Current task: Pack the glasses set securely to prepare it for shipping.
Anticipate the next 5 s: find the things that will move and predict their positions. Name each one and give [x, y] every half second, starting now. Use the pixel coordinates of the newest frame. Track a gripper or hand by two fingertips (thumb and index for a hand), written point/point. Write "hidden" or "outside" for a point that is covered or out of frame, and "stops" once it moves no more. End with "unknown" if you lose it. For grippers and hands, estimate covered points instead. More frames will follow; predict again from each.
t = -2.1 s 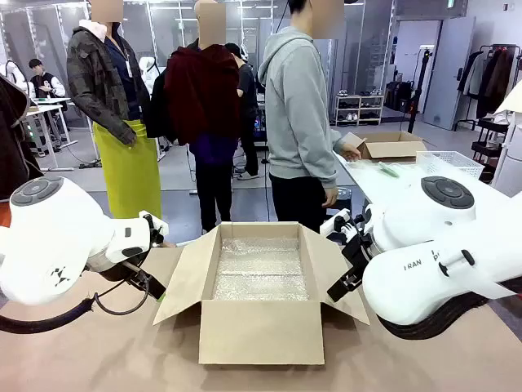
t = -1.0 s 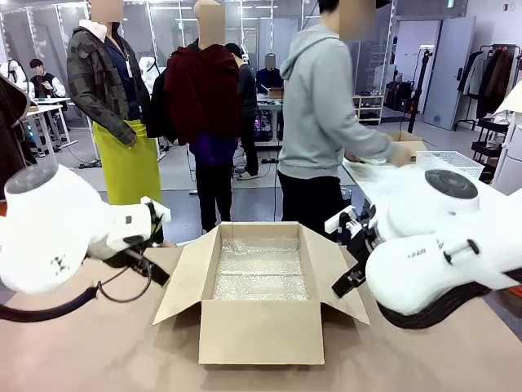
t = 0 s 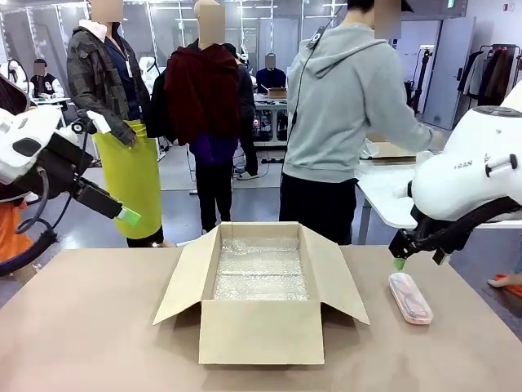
pink glasses case: [410, 298] [410, 298] [410, 298] [410, 298] [410, 298] [411, 292] [411, 260] [405, 248] [388, 236] [349, 229] [307, 230]
green glasses case: hidden [361, 142] [356, 136] [352, 133] [350, 131] [356, 133] [372, 144] [371, 143] hidden hidden hidden
hand on the left: [445, 140]/[447, 148] [388, 129]/[386, 137] [370, 129]/[367, 138] [366, 130]/[365, 139] [366, 131]/[365, 140] [371, 137]/[372, 145] [371, 146]/[371, 153] [367, 146]/[366, 155] [361, 148]/[360, 156] outside outside
hand on the right: outside outside outside outside [361, 129]/[361, 138] [370, 133]/[373, 141] [380, 136]/[383, 146] [378, 135]/[379, 146] outside [374, 150]/[365, 157] outside
robot's right gripper: [437, 264]/[400, 268] [434, 279]/[397, 278] [427, 291]/[392, 288] [422, 298]/[387, 296] [415, 304]/[392, 302] [416, 301]/[392, 299] [416, 263]/[391, 263] [412, 253]/[387, 254] [404, 247]/[382, 251] [351, 224]/[341, 235] [299, 230]/[294, 244]

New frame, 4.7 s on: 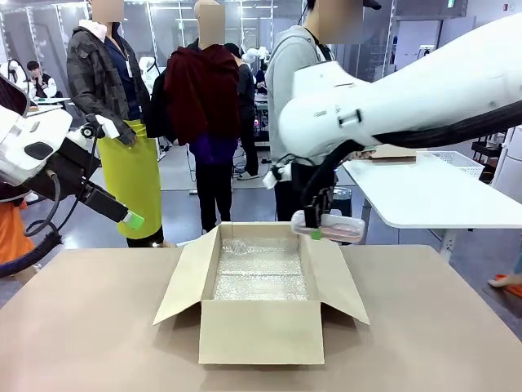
pink glasses case: [328, 226] [293, 233] [276, 244] [272, 253] [270, 260] [270, 265] stops
hand on the right: [374, 150]/[365, 157] outside outside [346, 140]/[352, 145] [348, 140]/[355, 145] [352, 139]/[359, 145] [357, 137]/[364, 144] [361, 137]/[367, 144] [362, 138]/[368, 145] outside outside
robot's right gripper: [328, 225]/[321, 237] [285, 233]/[280, 247] [271, 243]/[268, 256] [268, 251]/[266, 263] [264, 260]/[262, 277] [263, 253]/[261, 271] [264, 249]/[261, 268] [264, 251]/[262, 269] [263, 249]/[261, 267] [272, 225]/[269, 243] [309, 217]/[299, 234]

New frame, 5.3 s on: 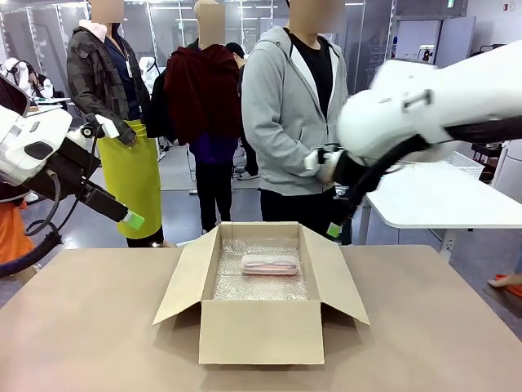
hand on the left: [338, 167]/[341, 176] [343, 168]/[347, 178] [346, 168]/[350, 178] stops
robot's right gripper: [345, 218]/[329, 234] [416, 237]/[389, 248] [439, 240]/[406, 247] stops

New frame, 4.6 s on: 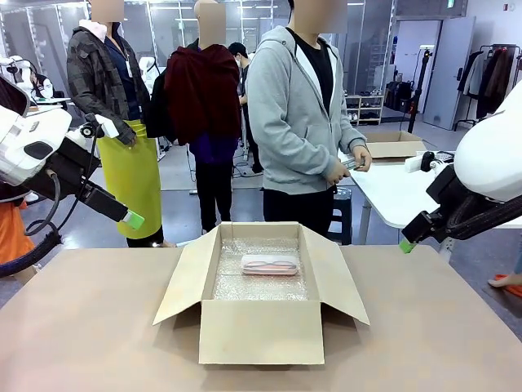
green glasses case: [348, 164] [348, 164] [348, 164] [349, 164] [349, 164] [349, 164] [348, 164] [348, 164] [351, 164] [355, 163] [365, 167]
hand on the left: [345, 166]/[350, 175] [345, 166]/[350, 175] [345, 166]/[350, 175] [346, 166]/[350, 175] [346, 166]/[351, 175] [345, 166]/[350, 175] [345, 166]/[350, 175] [344, 166]/[349, 176] [349, 164]/[352, 174] [354, 163]/[356, 171] [366, 167]/[366, 178]
hand on the right: [358, 164]/[363, 171] [358, 164]/[363, 171] [358, 164]/[363, 171] [359, 164]/[364, 171] [360, 164]/[365, 171] [359, 164]/[364, 171] [359, 164]/[364, 171] [358, 165]/[363, 171] [362, 165]/[366, 171] [366, 164]/[369, 171] [374, 165]/[378, 171]

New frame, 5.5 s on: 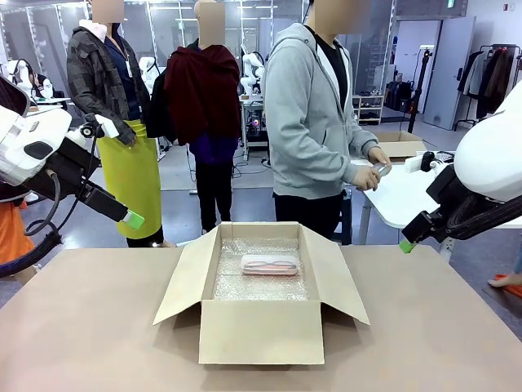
green glasses case: [377, 171] [391, 236] [402, 282] [406, 286] [406, 286] [406, 286] [406, 286] [406, 286] [407, 286] [409, 284] [410, 279]
hand on the left: [378, 173]/[377, 187] [395, 226]/[380, 242] [406, 261]/[383, 281] [380, 242]/[362, 259] [342, 212]/[336, 220] [359, 200]/[355, 209] [385, 191]/[388, 199] [377, 185]/[374, 193] [375, 168]/[373, 178] [372, 161]/[368, 171] [373, 158]/[367, 169]
hand on the right: [383, 165]/[389, 171] [377, 169]/[383, 175] [370, 170]/[374, 178] [366, 165]/[369, 172] [364, 162]/[367, 168] [362, 161]/[365, 167] outside [365, 162]/[368, 170] [367, 149]/[371, 155] [369, 142]/[376, 147] [371, 137]/[380, 141]
robot's right gripper: [437, 241]/[405, 249] [437, 241]/[405, 249] [437, 241]/[405, 249] [437, 241]/[405, 249] [440, 246]/[408, 249] [431, 257]/[398, 254] [426, 268]/[393, 266] [424, 280]/[391, 276] [422, 289]/[389, 288] [415, 292]/[394, 292] [418, 285]/[396, 284]

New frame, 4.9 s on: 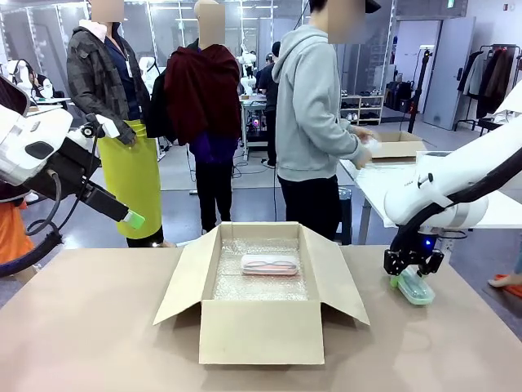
green glasses case: [411, 283] [408, 260] [394, 242] [339, 245] [303, 253] [280, 264] [278, 264] [273, 270] [262, 283] [261, 291] [262, 296]
hand on the left: [370, 154]/[365, 166] [382, 171]/[377, 181] [391, 184]/[387, 193] [394, 184]/[388, 192] [397, 176]/[391, 184] [402, 164]/[394, 171] [393, 160]/[388, 166] outside outside outside [407, 92]/[409, 101]
robot's right gripper: [414, 289]/[399, 289] [418, 251]/[394, 252] [404, 244]/[384, 249] [343, 242]/[336, 254] [289, 261]/[288, 274] [276, 265]/[278, 276] [275, 265]/[277, 277] [268, 269]/[270, 281] [259, 285]/[260, 298] [258, 291]/[259, 304] [259, 286]/[260, 304]

